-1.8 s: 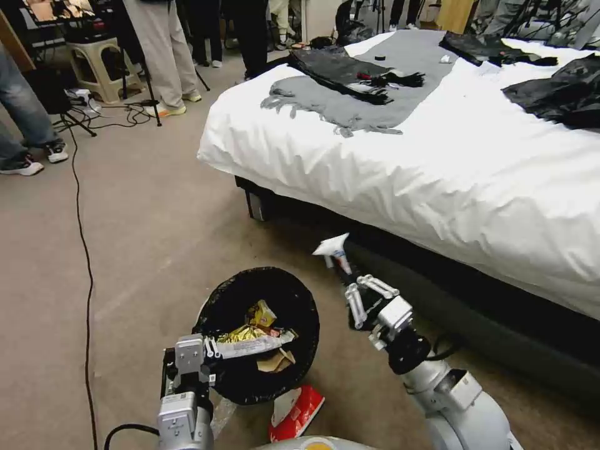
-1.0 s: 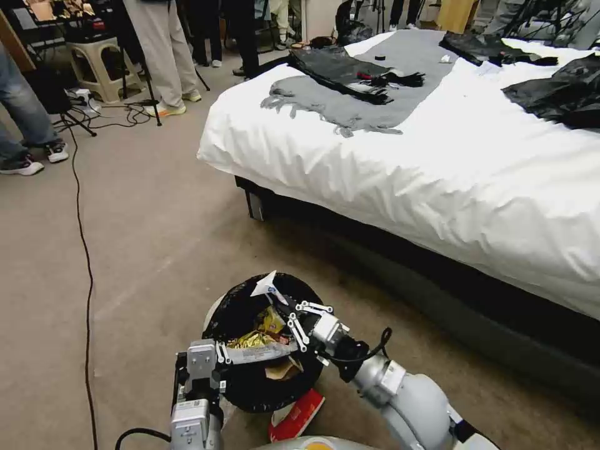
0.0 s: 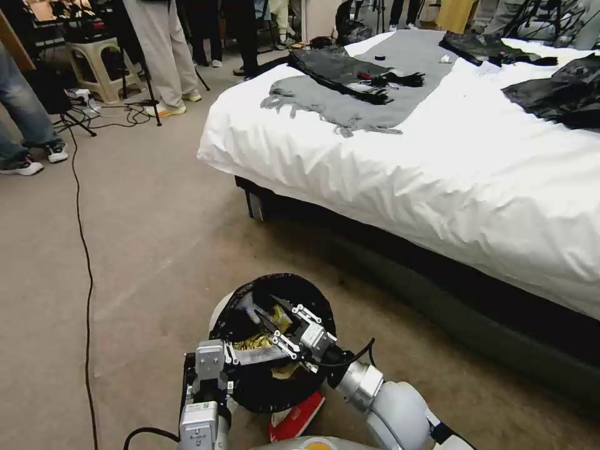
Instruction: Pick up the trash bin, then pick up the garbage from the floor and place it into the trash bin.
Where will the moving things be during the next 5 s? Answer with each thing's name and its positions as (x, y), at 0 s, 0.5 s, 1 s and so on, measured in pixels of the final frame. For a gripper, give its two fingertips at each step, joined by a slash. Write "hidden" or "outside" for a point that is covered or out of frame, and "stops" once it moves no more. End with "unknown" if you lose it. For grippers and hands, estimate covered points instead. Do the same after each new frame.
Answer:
trash bin with black liner: (272, 342) (271, 342) (268, 341) (263, 339) (261, 337) (261, 335) (261, 332) (258, 325) stops
crushed red paper cup: (294, 413) (294, 413) (294, 413) (294, 413) (294, 405) (294, 393) (294, 383) (294, 383) (296, 383) (309, 382) (338, 383)
robot's left gripper: (219, 322)/(219, 322) (219, 321)/(219, 321) (217, 320)/(217, 320) (208, 319)/(208, 319) (207, 318)/(207, 318) (207, 317)/(207, 317) (206, 314)/(206, 314) (198, 305)/(198, 305) stops
robot's right gripper: (271, 297)/(258, 314) (290, 290)/(258, 328) (321, 245)/(276, 280) (379, 261)/(330, 274) (376, 262)/(326, 275) (376, 259)/(327, 273) (376, 257)/(327, 271) (381, 256)/(331, 271) stops

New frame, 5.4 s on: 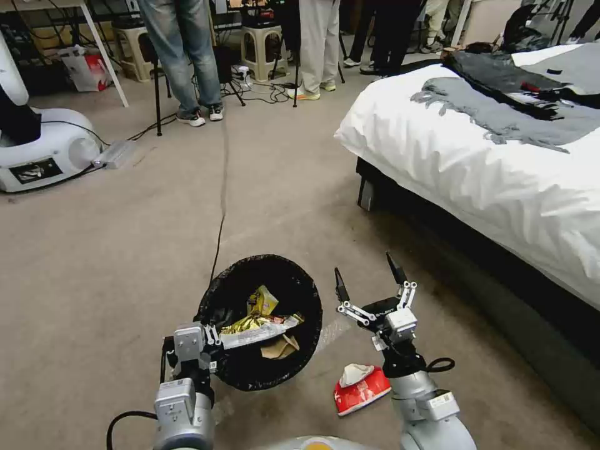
crushed red paper cup: (361, 388) (361, 388) (361, 388) (361, 388) (361, 388) (361, 388) (361, 388) (358, 384) (357, 383) (353, 370) (335, 315)
robot's right gripper: (387, 256)/(337, 271) (399, 271)/(353, 280) (381, 301)/(346, 321) (369, 335)/(354, 374) (373, 348)/(366, 389) (366, 344)/(361, 383) (361, 349)/(355, 387) (355, 362)/(353, 379) (356, 372)/(356, 372) (356, 359)/(356, 359) (367, 279)/(367, 279)

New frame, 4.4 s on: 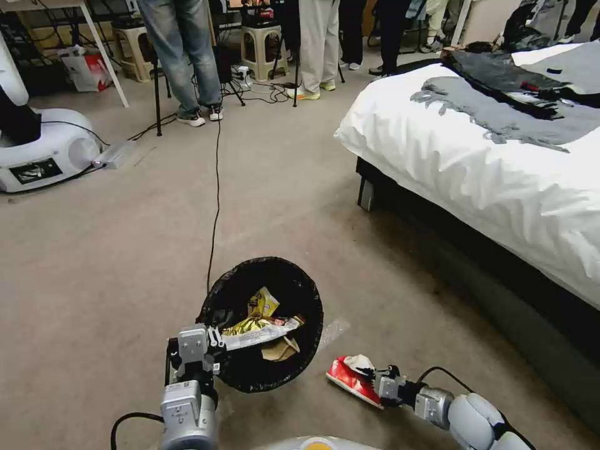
trash bin with black liner: (261, 324) (263, 326) (265, 327) (267, 328) (269, 329) (267, 327) (266, 325) (265, 325) (268, 322) (276, 315) (279, 312)
crushed red paper cup: (357, 381) (338, 326) (320, 271) (287, 257) (253, 292) (254, 312) (254, 326) (251, 328) (254, 325) (261, 317) (265, 314)
robot's left gripper: (205, 308)/(205, 308) (204, 306)/(205, 306) (208, 310)/(209, 310) (212, 312)/(212, 312) (213, 313)/(214, 313) (212, 311)/(212, 311) (210, 308)/(210, 308) (210, 307)/(210, 307) (209, 307)/(209, 307) (214, 299)/(215, 299) (222, 292)/(222, 292)
robot's right gripper: (358, 370)/(358, 370) (364, 295)/(364, 295) (361, 213)/(361, 213) (300, 248)/(300, 248) (265, 284)/(264, 284) (267, 296)/(260, 305) (281, 291)/(257, 323) (294, 275)/(260, 318) (368, 217)/(316, 244) (386, 244)/(333, 263) (389, 245)/(337, 263)

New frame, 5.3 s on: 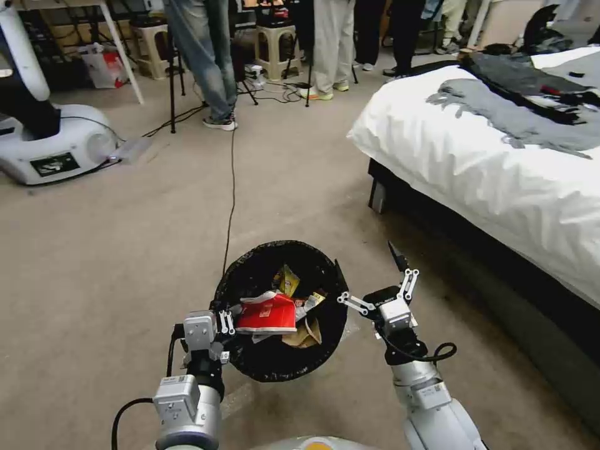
trash bin with black liner: (280, 311) (279, 309) (277, 308) (273, 307) (267, 308) (261, 318) (262, 322) (260, 325) (248, 327) (243, 327) (243, 326)
crushed red paper cup: (266, 313) (264, 312) (262, 311) (259, 310) (254, 314) (250, 327) (253, 331) (252, 333) (238, 332) (232, 331) (232, 328)
robot's left gripper: (221, 291)/(222, 291) (219, 291)/(220, 291) (218, 290)/(218, 290) (216, 289)/(216, 289) (208, 293)/(208, 293) (204, 307)/(205, 307) (206, 321)/(206, 321) (214, 319)/(214, 319) (204, 306)/(225, 298) (192, 307)/(231, 292) (180, 302)/(225, 288)
robot's right gripper: (388, 244)/(337, 262) (393, 244)/(341, 262) (396, 242)/(344, 260) (392, 244)/(340, 263) (404, 242)/(351, 259) (429, 240)/(372, 252) (424, 247)/(368, 258) (410, 251)/(356, 266) (398, 257)/(346, 274) (393, 261)/(341, 279) (401, 257)/(348, 271)

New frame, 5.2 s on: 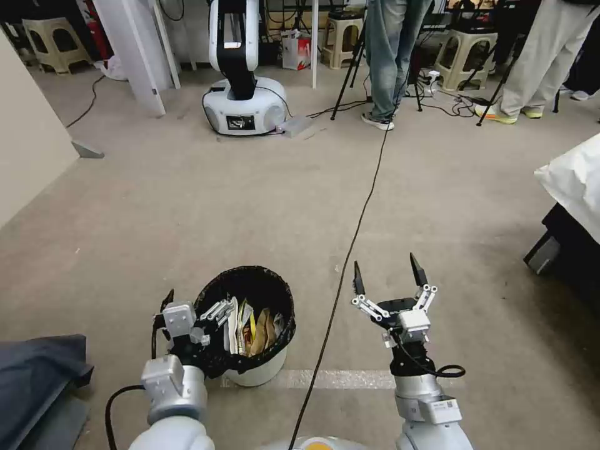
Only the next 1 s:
robot's left gripper: (175, 288)/(225, 280) (203, 283)/(255, 287) (205, 286)/(256, 291)

